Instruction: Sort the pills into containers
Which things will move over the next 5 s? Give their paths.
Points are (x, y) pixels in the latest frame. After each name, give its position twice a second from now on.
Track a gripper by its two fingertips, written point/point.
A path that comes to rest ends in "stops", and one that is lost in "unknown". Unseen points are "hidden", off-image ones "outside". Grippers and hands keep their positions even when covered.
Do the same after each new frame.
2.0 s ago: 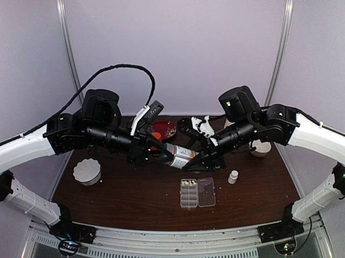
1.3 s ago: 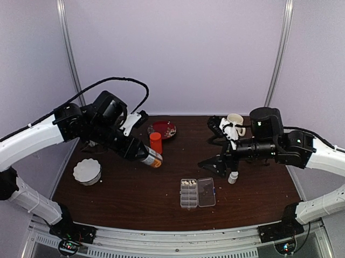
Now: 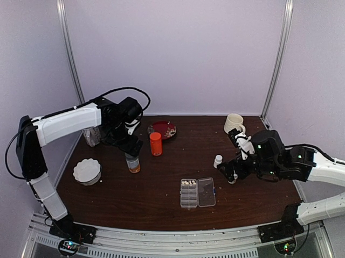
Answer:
robot's left gripper: (118, 146)/(138, 155) (115, 132)/(138, 142) (122, 136)/(143, 143) (129, 129)/(149, 136) (132, 128)/(151, 136) (132, 129)/(151, 137) (133, 129)/(152, 138) (133, 129)/(152, 138) (132, 128)/(151, 136) (133, 128)/(152, 136) (149, 132)/(167, 147)
robot's right gripper: (218, 166)/(237, 155) (233, 160)/(248, 156) (233, 164)/(245, 161) (227, 169)/(239, 166) (229, 174)/(239, 172) (230, 174)/(238, 172) (231, 174)/(238, 172) (232, 174)/(238, 173) (232, 174)/(238, 173) (234, 173)/(240, 171) (233, 167)/(238, 166)

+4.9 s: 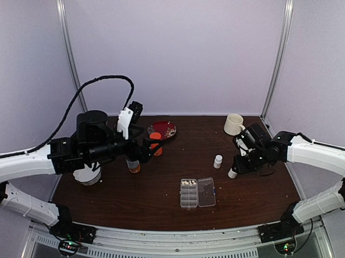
small white pill bottle: (234, 172) (224, 167) (205, 163) (193, 161) (191, 161) (190, 161) (190, 159) (189, 162) (188, 162) (187, 162) (186, 174)
white bottle cap: hidden (230, 163) (212, 159) (201, 157) (199, 157) (198, 157) (198, 156) (197, 159) (197, 159) (195, 158) (194, 171)
robot's left gripper: (144, 129)/(163, 142) (171, 144)/(185, 170) (180, 148)/(191, 172) (186, 153)/(193, 176) (187, 157)/(192, 173) (188, 160)/(191, 170) (186, 157)/(190, 167) (185, 158)/(188, 169) (184, 159)/(187, 169) (185, 160)/(187, 170) (186, 174)/(186, 185)
robot's right gripper: (234, 168)/(239, 167) (226, 164)/(231, 163) (209, 160)/(213, 159) (198, 158)/(202, 157) (196, 158)/(200, 157) (196, 159)/(200, 157) (201, 151)/(211, 149) (195, 159)/(204, 160) (193, 162)/(198, 162) (194, 165)/(197, 161) (188, 169)/(184, 154)

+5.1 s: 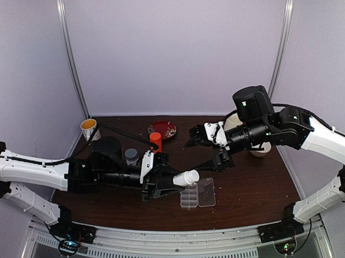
small white pill bottle: (185, 178) (181, 164) (180, 157) (181, 158) (182, 161) (183, 162) (186, 176) (187, 173) (188, 169) (189, 165) (189, 164)
white bottle cap: (194, 176) (188, 161) (187, 153) (188, 155) (190, 157) (190, 158) (194, 172) (195, 170) (196, 166) (197, 161) (197, 161)
robot's left gripper: (183, 175)/(184, 186) (177, 161)/(180, 172) (177, 154)/(181, 165) (177, 155)/(181, 166) (179, 157)/(182, 168) (180, 159)/(183, 169) (184, 176)/(184, 186) (187, 172)/(187, 183) (186, 166)/(187, 177) (186, 163)/(188, 173) (186, 162)/(188, 173)
robot's right gripper: (191, 170)/(187, 146) (201, 159)/(207, 145) (189, 149)/(199, 146) (185, 152)/(193, 150) (186, 157)/(191, 155) (186, 159)/(190, 155) (193, 179)/(190, 170) (214, 191)/(209, 155) (230, 158)/(234, 138) (210, 157)/(220, 152) (198, 165)/(208, 164)

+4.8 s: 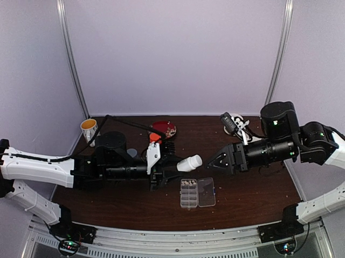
small white pill bottle: (189, 164) (189, 165) (189, 166) (189, 167) (190, 173) (190, 170) stops
white bottle cap: (197, 161) (197, 162) (198, 162) (198, 164) (198, 170) (197, 167) stops
robot's left gripper: (186, 162)/(188, 173) (187, 163)/(189, 173) (186, 164)/(188, 174) (187, 164)/(188, 175) (187, 171)/(188, 182) (187, 169)/(188, 179) stops
robot's right gripper: (204, 165)/(215, 163) (194, 165)/(201, 164) (192, 167)/(199, 165) (193, 169)/(197, 164) (198, 177)/(194, 167) (205, 176)/(202, 137) (202, 162)/(210, 154) (193, 169)/(202, 167) (192, 168)/(200, 166) (192, 169)/(198, 167) (192, 170)/(198, 168)

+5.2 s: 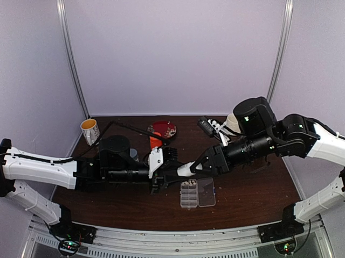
small white pill bottle: (189, 169) (189, 171) (189, 174) (186, 176) (185, 177) (181, 182) (180, 191) (183, 194) (182, 200) (182, 204) (183, 203)
white bottle cap: (197, 166) (198, 168) (198, 171) (197, 171) (205, 161) (210, 161) (210, 170) (209, 182) (205, 187) (206, 189) (211, 187)
robot's left gripper: (186, 167)/(188, 178) (186, 167)/(188, 178) (187, 173)/(188, 183) (184, 172)/(185, 182) (183, 178)/(184, 187) (178, 181)/(180, 189) (176, 192)/(179, 199) (178, 193)/(181, 201) (177, 200)/(179, 207) stops
robot's right gripper: (191, 169)/(198, 166) (193, 169)/(198, 167) (198, 180)/(195, 171) (196, 172)/(192, 165) (206, 164)/(203, 156) (212, 162)/(213, 153) (208, 178)/(210, 174) (207, 185)/(211, 183) (204, 190)/(208, 189) (192, 199)/(196, 198) (218, 189)/(223, 187)

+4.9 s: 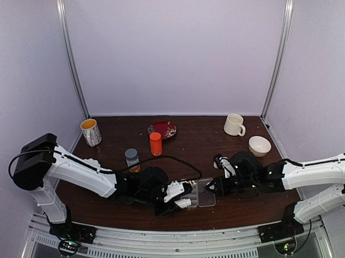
white bottle cap: (211, 187) hidden (230, 199) stops
robot's right gripper: (207, 188)/(211, 187) (226, 200)/(234, 196) (218, 187)/(218, 187) (193, 197)/(193, 197) (189, 200)/(189, 200) (186, 200)/(186, 200) (186, 201)/(186, 201) (186, 202)/(186, 202) (187, 201)/(187, 201) (188, 198)/(188, 198) (188, 195)/(188, 195)

